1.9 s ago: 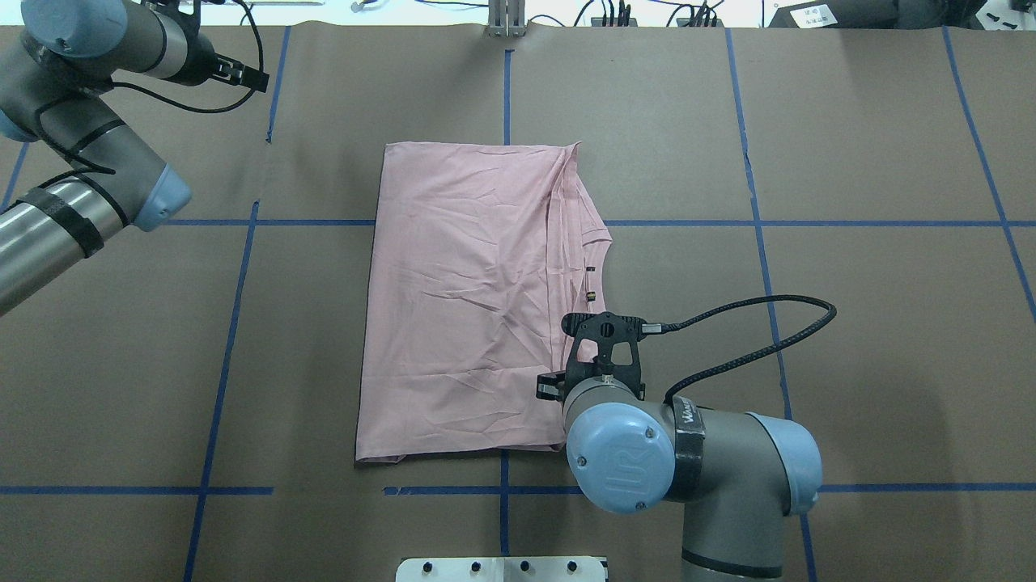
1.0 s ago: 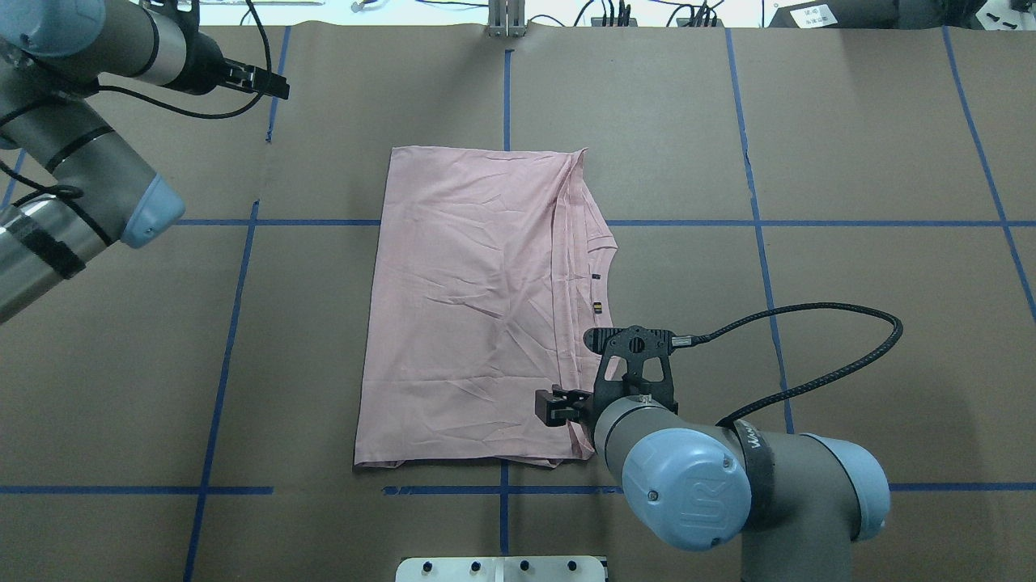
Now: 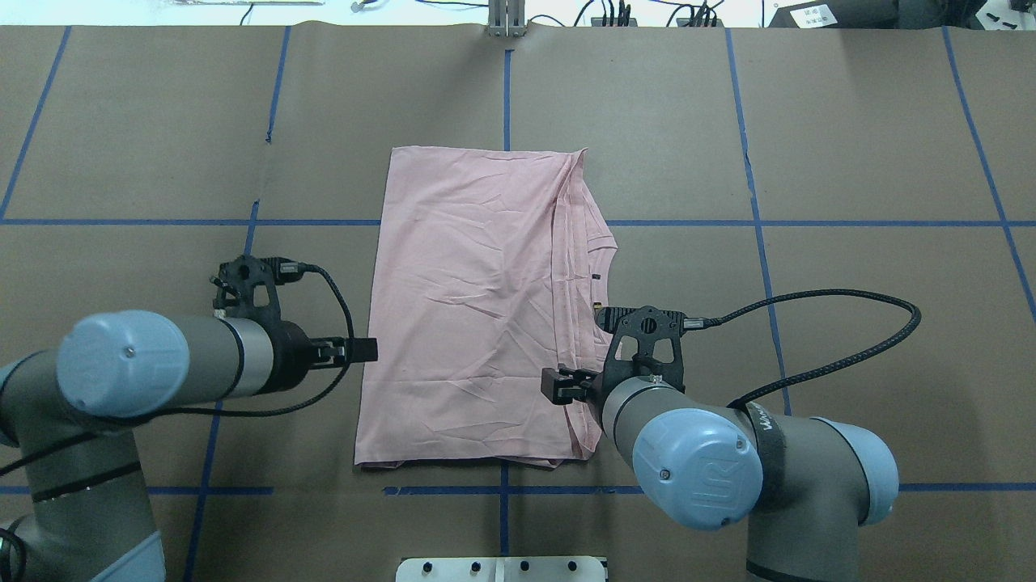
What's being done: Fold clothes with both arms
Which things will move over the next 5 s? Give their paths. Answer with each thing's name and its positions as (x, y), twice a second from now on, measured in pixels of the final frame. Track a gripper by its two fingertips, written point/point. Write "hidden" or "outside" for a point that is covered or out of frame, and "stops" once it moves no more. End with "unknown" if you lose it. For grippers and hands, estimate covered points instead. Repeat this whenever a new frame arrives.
robot's left gripper: (315, 348)/(373, 345) (341, 419)/(392, 415) (354, 440)/(392, 437) (358, 444)/(392, 443) (364, 444)/(387, 443) (378, 443)/(378, 443) stops
robot's right gripper: (561, 372)/(628, 375) (561, 370)/(629, 374) (562, 368)/(629, 373) (562, 368)/(629, 373) (562, 368)/(629, 373) (562, 369)/(626, 380) (551, 369)/(605, 383) (557, 385)/(601, 396) stops

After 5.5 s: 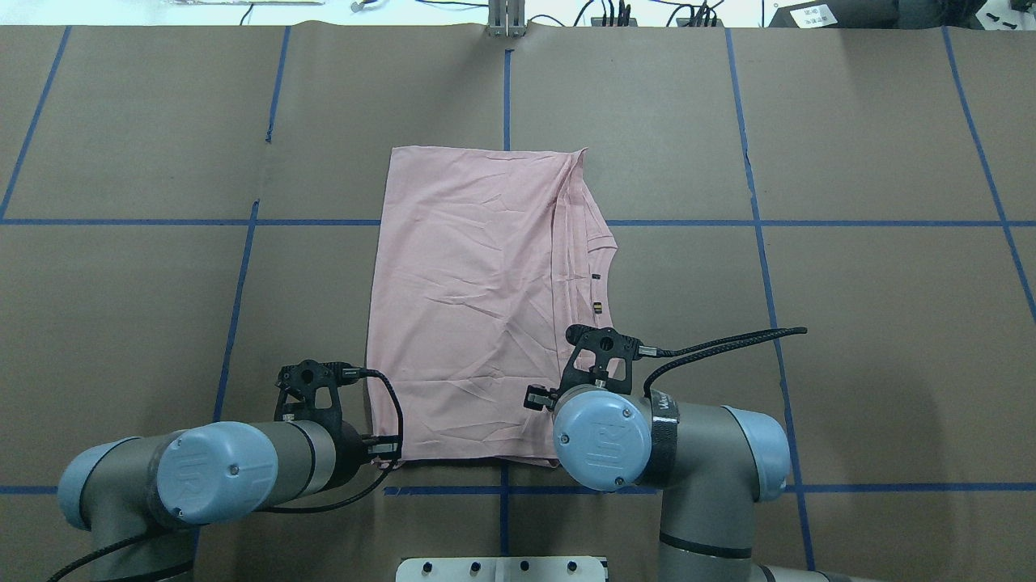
pink shirt: (481, 306) (484, 306) (487, 307) (489, 308) (490, 309) (491, 326) (494, 334) (497, 320) (500, 306) (500, 295) (499, 285)
robot's left gripper: (384, 443)/(385, 443) (384, 443)/(384, 443) (384, 443)/(384, 443) (384, 443)/(384, 443) (386, 443)/(386, 443) (391, 442)/(392, 442) (385, 453)/(386, 453) (392, 397)/(393, 398) (389, 294)/(389, 294) (357, 155)/(370, 156) (300, 121)/(350, 133)
robot's right gripper: (554, 397)/(596, 408) (547, 425)/(588, 434) (551, 434)/(589, 442) (560, 434)/(578, 438) (565, 432)/(568, 433) (562, 425)/(565, 426) (580, 435)/(584, 436) (572, 400)/(576, 401) (571, 297)/(575, 298) (557, 181)/(575, 184) (567, 119)/(624, 126)

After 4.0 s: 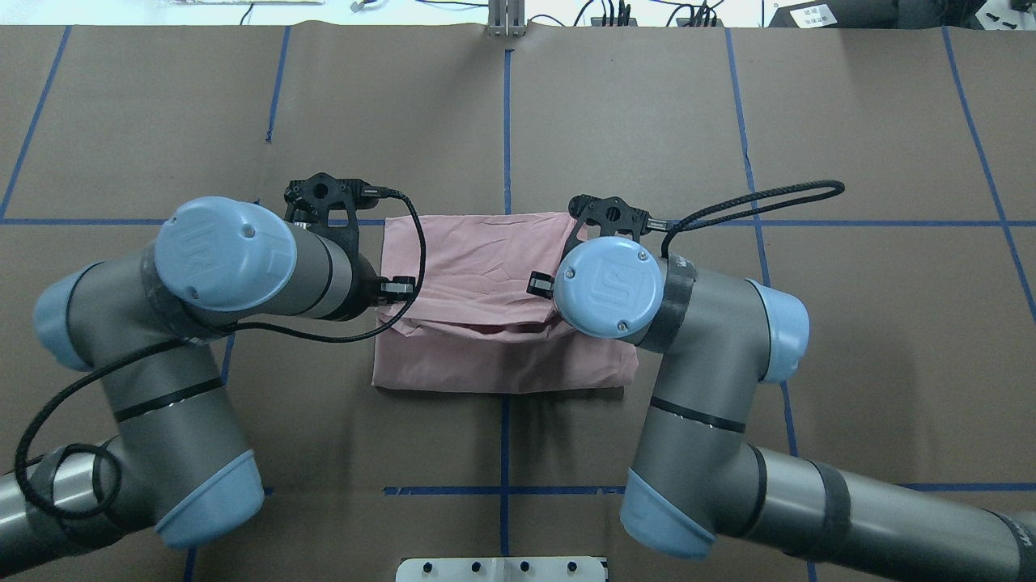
pink shirt: (500, 306) (500, 295) (499, 285) stops
robot's left gripper: (389, 294)/(389, 294) (357, 154)/(370, 156) (300, 121)/(350, 133) (194, 84)/(248, 109) outside/(2, 81) outside outside outside outside outside outside
robot's right gripper: (571, 296)/(575, 297) (557, 181)/(575, 184) (567, 119)/(624, 125) (671, 117)/(729, 117) (879, 133)/(936, 125) outside outside outside outside outside outside

